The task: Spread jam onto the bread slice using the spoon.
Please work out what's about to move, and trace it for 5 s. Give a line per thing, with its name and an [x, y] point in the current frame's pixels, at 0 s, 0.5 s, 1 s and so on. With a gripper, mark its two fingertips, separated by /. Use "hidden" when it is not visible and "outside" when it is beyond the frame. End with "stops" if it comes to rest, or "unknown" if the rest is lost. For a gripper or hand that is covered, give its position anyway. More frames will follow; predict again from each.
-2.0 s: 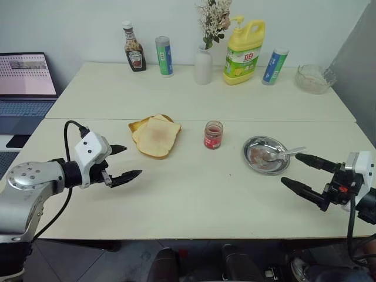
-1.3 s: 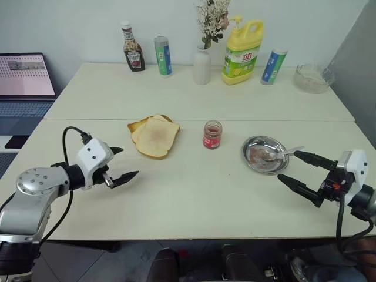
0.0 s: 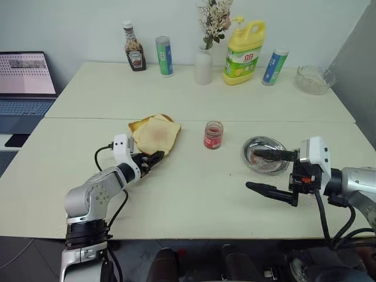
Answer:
white bread slice: [158, 137] [159, 138] [164, 150] [185, 183] [196, 182] [197, 177] stops
left gripper: [155, 157]/[164, 153] [158, 156]/[160, 154] [166, 165]/[168, 163] [178, 199]/[179, 198] [183, 198]/[184, 196] [184, 191]/[187, 192] [175, 178]/[187, 195] [173, 142]/[185, 170] [194, 140]/[203, 172] [214, 149]/[217, 183] [221, 153]/[223, 188]
right gripper: [253, 153]/[246, 184] [255, 157]/[247, 188] [259, 160]/[252, 192] [264, 177]/[259, 210] [260, 179]/[256, 212] [259, 178]/[255, 211] [262, 173]/[256, 205] [279, 150]/[264, 174] [296, 143]/[282, 152] [299, 148]/[294, 141] [299, 147]/[297, 136]

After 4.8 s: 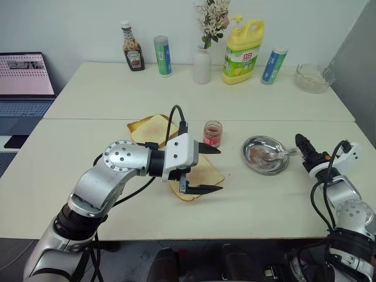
metal spoon: [283, 154] [282, 152] [282, 149] [279, 133] [252, 125] [224, 116] [216, 124] [215, 129] [217, 126] [217, 122] [218, 119]
left gripper: [221, 153]/[223, 188] [220, 152]/[223, 187] [215, 149]/[219, 182] [184, 137]/[195, 163] [176, 133]/[190, 157] [168, 129]/[185, 151] stops
right gripper: [299, 147]/[297, 135] [298, 145]/[297, 137] [299, 141]/[298, 136] [298, 120]/[297, 115] [261, 111]/[260, 107] [224, 102]/[223, 99] [212, 110]/[211, 107] [214, 115]/[214, 113] [220, 112]/[219, 110] [224, 107]/[223, 105] [227, 103]/[227, 100]

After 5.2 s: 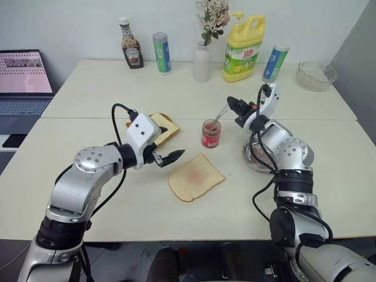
metal spoon: [219, 118] [222, 116] [224, 114] [223, 102] [195, 145] [184, 164] [189, 162] [197, 158] [186, 170] [186, 169] [196, 172]
left gripper: [168, 129]/[185, 150] [168, 129]/[185, 150] [166, 126]/[183, 146] [169, 130]/[185, 152] [146, 168]/[156, 195] [146, 175]/[154, 203] [150, 174]/[158, 203] stops
right gripper: [229, 101]/[228, 98] [234, 102]/[234, 98] [239, 100]/[239, 96] [240, 86]/[240, 82] [202, 123]/[201, 120] [181, 145]/[181, 142] [181, 146]/[182, 143] [192, 141]/[192, 138] [189, 149]/[188, 146] [193, 149]/[193, 146] [204, 154]/[203, 151]

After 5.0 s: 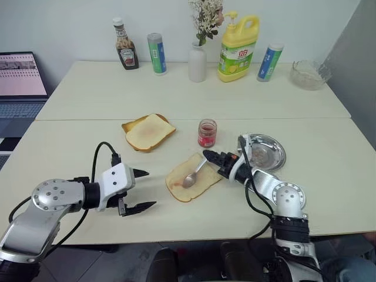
metal spoon: [196, 172] [200, 170] [195, 166] [186, 179] [186, 167] [197, 166] [189, 172] [205, 162] [248, 144] [279, 146] [280, 150]
left gripper: [149, 173]/[157, 202] [150, 173]/[157, 202] [152, 175]/[159, 203] [152, 175]/[159, 203] [152, 174]/[159, 203] [152, 174]/[159, 202] [153, 174]/[160, 202] [154, 172]/[161, 200] [172, 158]/[177, 190] [194, 159]/[196, 192] [197, 156]/[199, 190]
right gripper: [204, 154]/[203, 151] [209, 152]/[208, 149] [204, 149]/[203, 146] [192, 157]/[190, 155] [194, 147]/[192, 144] [204, 146]/[204, 143] [196, 152]/[195, 149] [214, 143]/[214, 140] [262, 127]/[261, 124] [295, 135]/[295, 130] [293, 140]/[293, 134]

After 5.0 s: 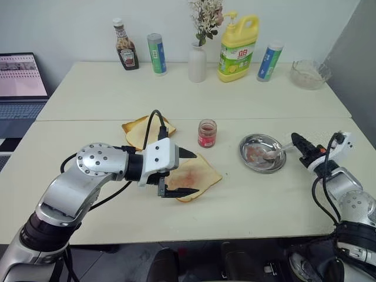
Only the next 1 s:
right gripper: [293, 140]/[293, 134] [307, 142]/[284, 143] [318, 127]/[292, 131]

